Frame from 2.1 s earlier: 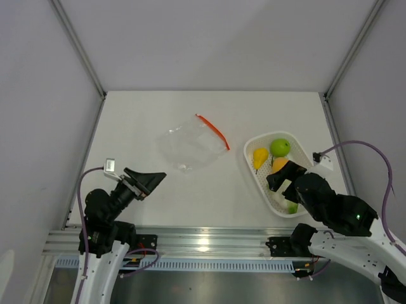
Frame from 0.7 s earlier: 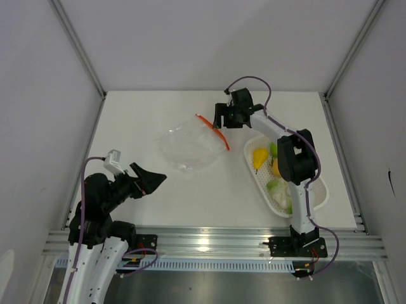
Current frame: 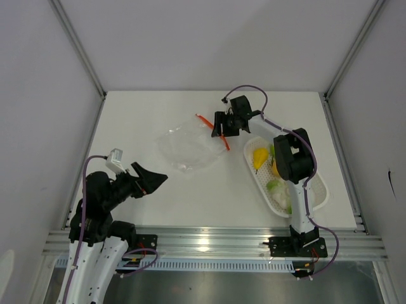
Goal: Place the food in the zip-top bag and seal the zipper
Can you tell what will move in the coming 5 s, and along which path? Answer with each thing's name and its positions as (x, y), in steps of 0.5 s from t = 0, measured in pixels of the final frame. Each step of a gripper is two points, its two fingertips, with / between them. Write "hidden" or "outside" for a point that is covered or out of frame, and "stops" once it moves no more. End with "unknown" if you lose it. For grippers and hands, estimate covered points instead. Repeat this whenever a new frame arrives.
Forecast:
clear zip-top bag with orange zipper: (192, 144) (184, 149) (173, 168) (163, 189) (159, 192) (158, 193) (158, 192) (158, 193) (158, 194) (160, 198) (157, 203)
robot's left gripper: (154, 180)/(166, 175) (156, 179)/(167, 175) (158, 172)/(168, 167) (169, 171)/(178, 167) (170, 180)/(180, 176) (172, 178)/(182, 174) (173, 175)/(181, 171) (173, 173)/(181, 169) (176, 173)/(180, 171) (178, 176)/(179, 175) (179, 178)/(180, 178)
robot's right gripper: (213, 136)/(224, 136) (214, 145)/(216, 145) (203, 161)/(203, 161) (200, 185)/(200, 185) (195, 188)/(195, 188) (194, 189)/(194, 189) (194, 189)/(194, 189) (194, 189)/(194, 189) (194, 189)/(194, 189) (194, 189)/(194, 189) (189, 192)/(189, 192)

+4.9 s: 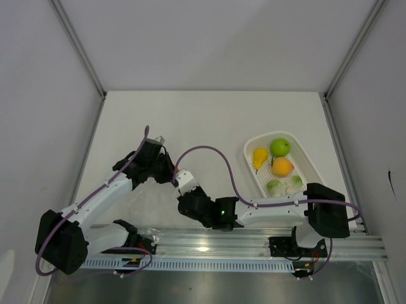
clear zip-top bag with orange zipper: (157, 203) (160, 202) (165, 200) (167, 200) (169, 202) (170, 202) (177, 201) (185, 201) (179, 205) (180, 205) (183, 197)
robot's left gripper: (179, 178)/(180, 177) (181, 179)/(181, 179) (181, 182)/(181, 182) (184, 186)/(184, 186) (185, 187)/(185, 187) (185, 188)/(185, 188) (182, 191)/(182, 191) (179, 195)/(183, 196) (177, 195)/(185, 197) (184, 201)/(190, 202) (186, 201)/(186, 201)
robot's right gripper: (189, 192)/(189, 192) (188, 193)/(191, 191) (197, 181)/(208, 176) (191, 197)/(203, 191) (191, 193)/(204, 189) (191, 194)/(199, 192) (186, 195)/(186, 195) (179, 198)/(179, 198) (190, 199)/(190, 199) stops

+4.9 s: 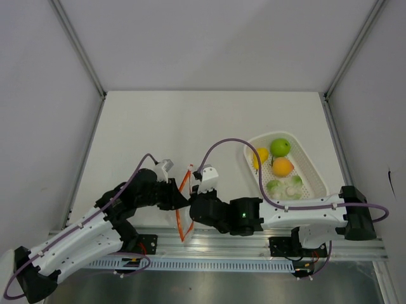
clear zip-top bag with orange zipper: (185, 203) (181, 183) (186, 191) (186, 187) (189, 183) (189, 181) (191, 181) (192, 183) (193, 184) stops
white cauliflower with green leaves: (284, 195) (284, 195) (284, 195) (284, 195) (284, 195) (284, 195) (284, 195) (284, 195) (286, 195) (267, 169) (218, 162)
robot's left gripper: (185, 203)/(189, 203) (175, 184)/(175, 184) (185, 185)/(185, 185) (192, 182)/(192, 182) (195, 178)/(195, 178) (196, 179)/(196, 179) (198, 180)/(198, 180) (200, 181)/(200, 181) (200, 181)/(200, 181) (200, 182)/(200, 182) (204, 182)/(204, 182)
robot's right gripper: (190, 199)/(190, 199) (208, 188)/(208, 188) (218, 178)/(219, 178) (208, 183)/(231, 180) (267, 172)/(289, 182) (280, 181)/(301, 195) (285, 178)/(303, 195) (280, 178)/(297, 192) (290, 187)/(291, 188) (276, 167)/(277, 167) (217, 163)/(218, 162)

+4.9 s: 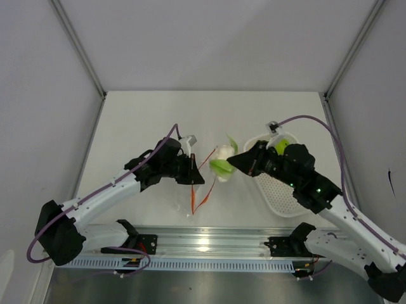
clear zip-top bag with orange zipper: (195, 184) (195, 184) (195, 183) (204, 183) (193, 188) (188, 198) (196, 198) (187, 194) stops
white cauliflower with green leaves: (223, 161) (203, 166) (204, 170) (214, 187) (210, 187) (206, 189) (208, 196) (205, 193) stops
robot's right gripper: (228, 159)/(230, 159) (208, 165)/(209, 164) (210, 170)/(212, 170) (219, 188)/(221, 187) (213, 187)/(214, 187) (206, 186)/(207, 186) (213, 199)/(215, 198) (194, 193)/(211, 183) (223, 196)/(234, 194) (220, 201)/(229, 200) (223, 195)/(224, 195)

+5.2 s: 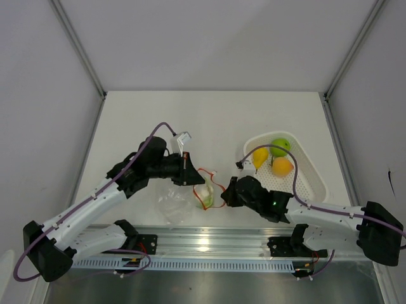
clear zip-top bag with orange zipper: (188, 196) (219, 173) (206, 171) (206, 182) (197, 187) stops
white cauliflower with green leaves: (204, 192) (214, 177) (206, 172) (207, 182) (190, 187) (191, 187) (191, 188) (191, 188) stops
orange with leaf: (282, 167) (282, 167) (282, 167) (282, 167) (282, 167) (282, 167) (282, 167) (267, 171) (243, 180) (220, 188) (207, 187)
robot's left gripper: (204, 181)/(204, 181) (201, 170)/(201, 170) (198, 161)/(198, 161) (195, 168)/(195, 168) (197, 171)/(197, 171) (199, 173)/(199, 173) stops
robot's right gripper: (222, 195)/(222, 195) (213, 157)/(213, 157) (219, 163)/(219, 163) (224, 167)/(225, 167) (238, 152)/(259, 153) (272, 156)/(293, 166) (273, 161)/(292, 172) (276, 161)/(290, 170) (270, 150)/(284, 157) (217, 186)/(230, 181) (198, 187)/(217, 179)

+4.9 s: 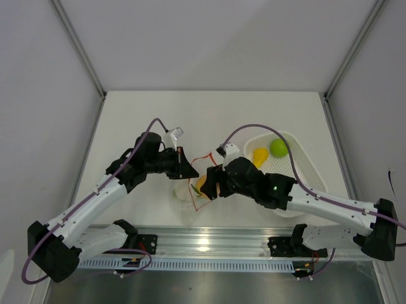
yellow pear: (259, 158) (259, 158) (259, 158) (259, 158) (257, 158) (255, 149) stops
white perforated basket: (285, 174) (285, 174) (285, 174) (285, 174) (284, 174) (280, 169) stops
robot's right gripper: (202, 188)/(217, 182) (211, 173)/(233, 167) (261, 155)/(283, 161) (254, 156)/(272, 162) (250, 156)/(265, 161) (256, 156)/(261, 158) (260, 153)/(276, 159) (271, 149)/(289, 157) (269, 142)/(288, 151) (272, 138)/(287, 147) (272, 139)/(286, 147)

